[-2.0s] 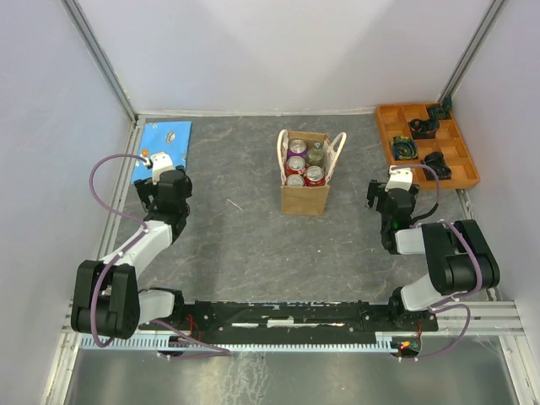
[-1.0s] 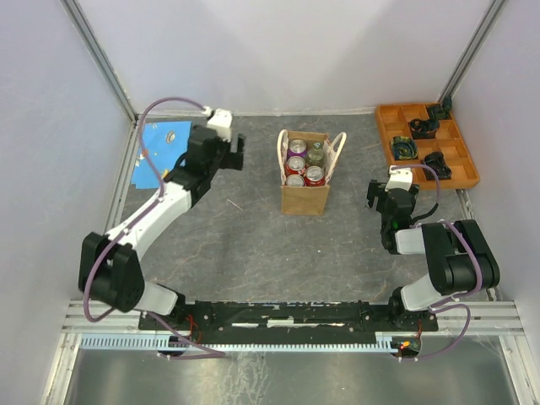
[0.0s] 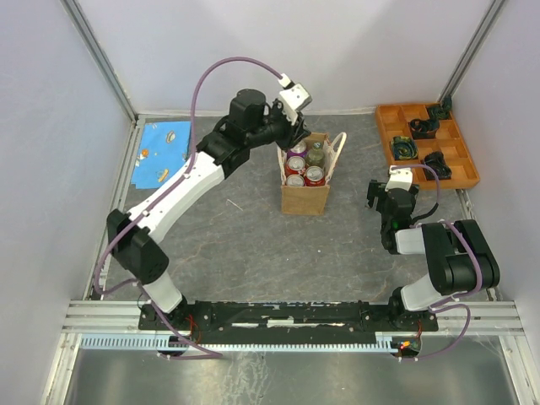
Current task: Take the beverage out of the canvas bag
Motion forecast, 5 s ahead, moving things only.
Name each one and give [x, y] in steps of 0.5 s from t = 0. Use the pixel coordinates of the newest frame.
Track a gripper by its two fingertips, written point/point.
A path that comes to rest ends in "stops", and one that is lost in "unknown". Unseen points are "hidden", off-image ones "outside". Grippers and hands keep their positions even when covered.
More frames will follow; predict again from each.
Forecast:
robot's left gripper: [307, 128]/[310, 133] [305, 157]/[310, 163] [294, 177]/[304, 189] [293, 174]/[311, 191] [293, 174]/[310, 189] [289, 173]/[308, 187] [292, 177]/[311, 193] [290, 178]/[311, 194] [283, 176]/[306, 191] stops

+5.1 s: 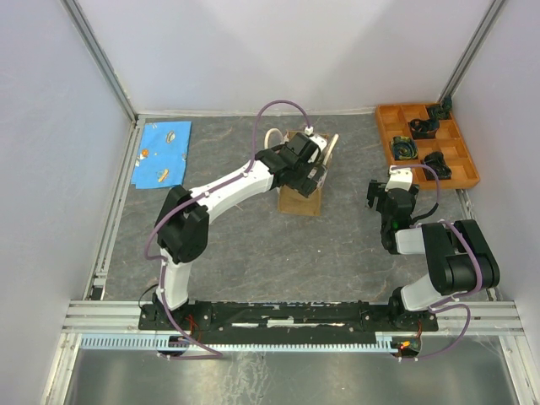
purple soda can: hidden hidden hidden hidden [291, 168] [277, 140] [237, 121] [223, 139] [239, 168] [251, 168] [250, 168]
robot's left gripper: [284, 174]/[306, 189] [286, 178]/[304, 190] [287, 179]/[303, 190] [287, 177]/[302, 189] [286, 147]/[303, 161] [276, 116]/[295, 130] [214, 95]/[236, 104] [207, 130]/[227, 135] [229, 152]/[247, 158] [243, 153]/[260, 160] [237, 152]/[261, 161]

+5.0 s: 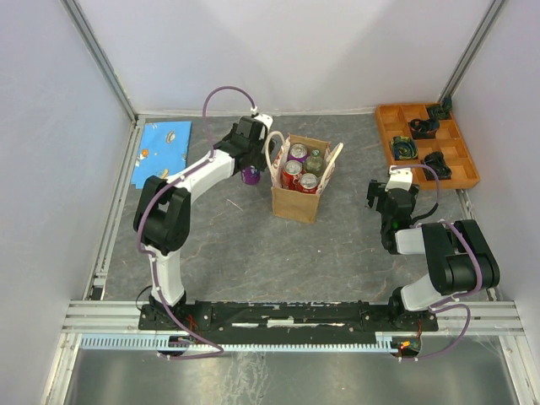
robot's left gripper: [237, 151]/[261, 161] [228, 105]/[256, 114] [279, 111]/[296, 131] [306, 162]/[313, 179] [304, 172]/[309, 192] [306, 171]/[311, 192] [307, 172]/[311, 193] [309, 175]/[312, 194] stops

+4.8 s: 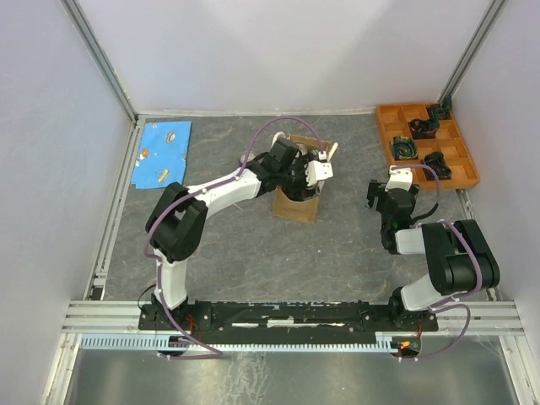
red cola can: hidden hidden [307, 183] [306, 169] [296, 154] hidden [213, 179] [215, 175] [220, 172] stops
robot's left gripper: [307, 177]/[311, 198] [307, 177]/[311, 197] [306, 174]/[310, 193] [305, 148]/[313, 169] [276, 120]/[291, 140] [200, 105]/[225, 116] [197, 164]/[218, 169] [199, 163]/[220, 166] [208, 163]/[227, 166] [210, 162]/[230, 166] [206, 154]/[232, 158]

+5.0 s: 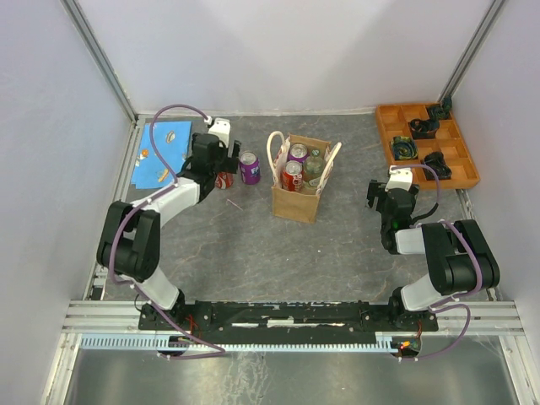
red cola can: [292, 176] [292, 176] [292, 176] [292, 176] [292, 176] [292, 176] [292, 176] [292, 176] [292, 176] [297, 168] [305, 155]
robot's left gripper: [206, 152]/[232, 157] [217, 109]/[244, 119] [292, 119]/[305, 144] [298, 144]/[310, 163] [288, 153]/[304, 170] [288, 160]/[305, 177] [289, 164]/[306, 181] [289, 172]/[303, 187] [289, 173]/[302, 187] [292, 168]/[306, 182] [302, 141]/[316, 158]

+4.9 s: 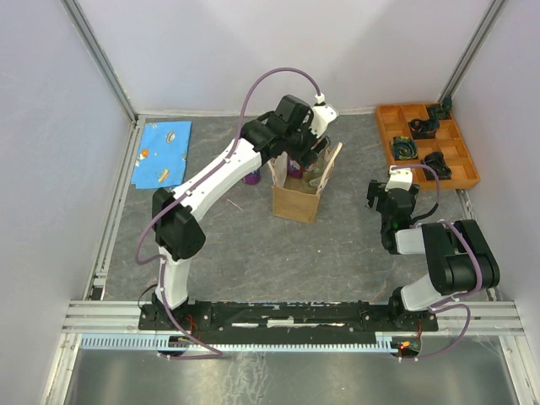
red cola can: [305, 155] hidden hidden [248, 181] [249, 185] stops
robot's left gripper: [301, 144]/[316, 160] [279, 116]/[298, 134] [201, 118]/[226, 128] [232, 169]/[251, 179] [244, 175]/[262, 184] [244, 182]/[262, 190] [240, 172]/[264, 183] [252, 132]/[278, 146] [305, 147]/[308, 150] [315, 146]/[323, 157] [317, 144]/[325, 155]

